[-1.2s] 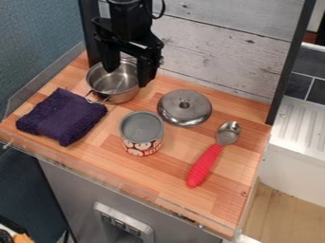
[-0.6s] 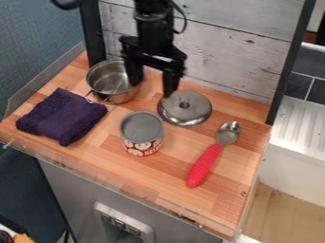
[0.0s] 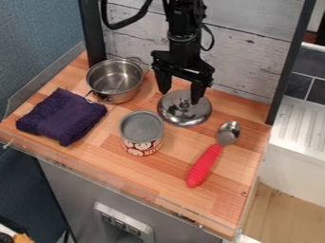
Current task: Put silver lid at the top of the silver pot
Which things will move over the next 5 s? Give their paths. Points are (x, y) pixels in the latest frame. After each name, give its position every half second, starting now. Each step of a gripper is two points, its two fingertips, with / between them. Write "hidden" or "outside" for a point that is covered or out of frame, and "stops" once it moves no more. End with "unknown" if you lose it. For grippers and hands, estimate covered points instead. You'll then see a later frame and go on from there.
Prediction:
silver lid: (184, 108) (184, 108) (184, 108) (187, 106) (164, 76) (131, 64) (109, 68) (111, 72) (116, 72) (120, 76) (120, 80)
silver pot: (115, 81) (115, 81) (115, 81) (115, 81) (115, 81) (115, 81) (114, 80) (114, 80) (115, 81) (118, 83) (120, 84)
black robot gripper: (164, 93)/(195, 104) (170, 102)/(198, 109) (178, 100)/(193, 105) (182, 99)/(194, 102) (158, 69)/(170, 71) (124, 57)/(136, 59) (102, 61)/(114, 64) (104, 65)/(117, 67) (109, 65)/(122, 67) (113, 68)/(126, 71) (113, 74)/(126, 77)

